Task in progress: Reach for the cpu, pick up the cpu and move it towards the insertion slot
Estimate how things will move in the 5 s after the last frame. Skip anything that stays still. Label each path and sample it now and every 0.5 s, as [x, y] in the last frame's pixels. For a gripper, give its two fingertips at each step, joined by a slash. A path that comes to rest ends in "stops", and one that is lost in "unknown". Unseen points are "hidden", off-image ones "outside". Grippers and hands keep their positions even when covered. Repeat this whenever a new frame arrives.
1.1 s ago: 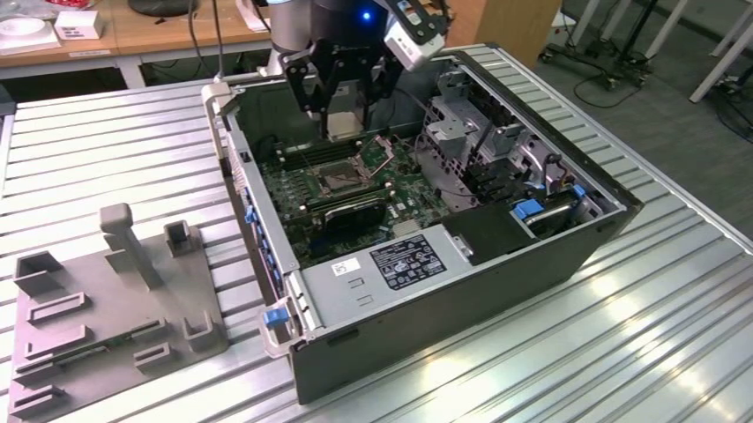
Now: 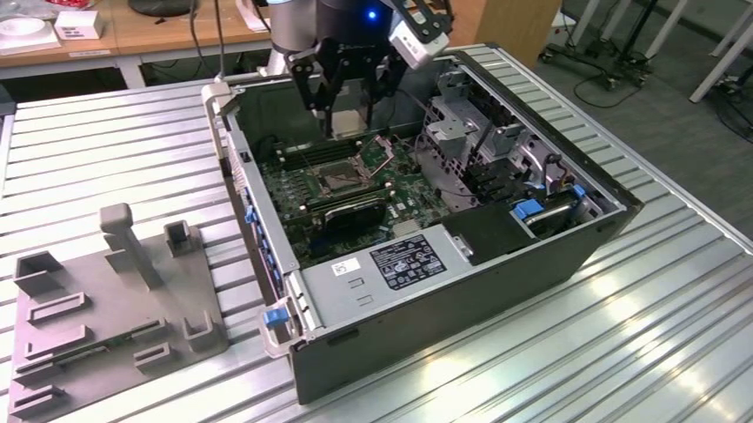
gripper: [361, 126]/[328, 133] [363, 125]/[331, 132] [366, 125]/[333, 131] [368, 124]/[336, 130] [369, 122]/[337, 128] [368, 120]/[337, 126] [368, 118]/[336, 124] stops

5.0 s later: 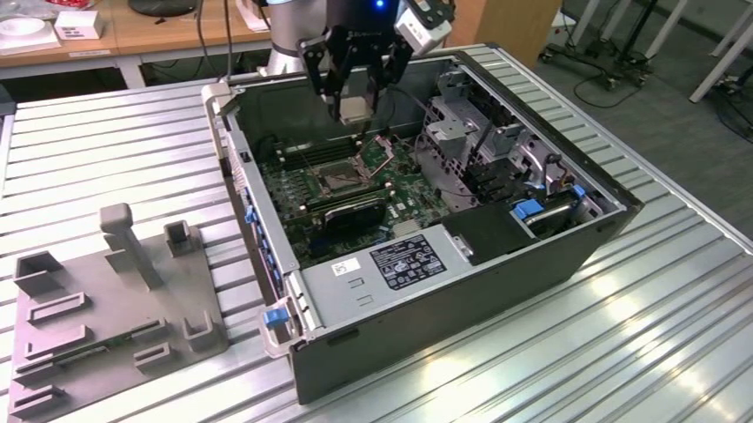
square silver CPU: [354, 109] [355, 108] [356, 106] [356, 106] [358, 106] [359, 105] [358, 103] [358, 101] [357, 98] stops
gripper: [367, 112]/[336, 118] [368, 111]/[337, 117] [368, 110]/[337, 116] [369, 109]/[338, 115] [369, 109]/[339, 114] [370, 108]/[340, 114] [371, 107]/[341, 112] [370, 104]/[340, 109] [369, 101]/[339, 106] stops

